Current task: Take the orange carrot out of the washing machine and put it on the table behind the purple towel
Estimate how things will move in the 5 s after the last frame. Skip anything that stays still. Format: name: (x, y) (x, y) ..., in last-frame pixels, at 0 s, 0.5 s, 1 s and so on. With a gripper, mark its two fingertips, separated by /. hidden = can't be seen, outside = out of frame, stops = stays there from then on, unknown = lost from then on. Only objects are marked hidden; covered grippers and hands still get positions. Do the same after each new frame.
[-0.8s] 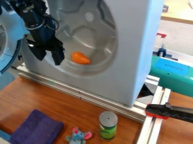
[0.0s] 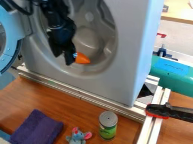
orange toy carrot: (80, 58) (80, 58) (80, 58) (81, 58) (80, 58) (77, 57) (65, 61) (39, 67) (16, 81) (18, 95) (24, 100)
black robot gripper: (57, 56)/(68, 64) (73, 57)/(82, 68) (78, 54)/(84, 67) (81, 53)/(86, 65) (81, 54)/(86, 64) (72, 56)/(78, 65) (59, 60)/(67, 69) (33, 67)/(42, 75) (8, 82)/(19, 90) (11, 96)/(21, 104) (17, 102)/(27, 108)

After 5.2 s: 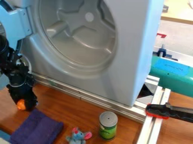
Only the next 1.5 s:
orange toy carrot: (25, 103) (28, 103) (26, 99) (26, 96)
black robot gripper: (19, 105)/(29, 110) (21, 105)/(36, 109) (20, 84)/(37, 90) (19, 89)/(34, 96)

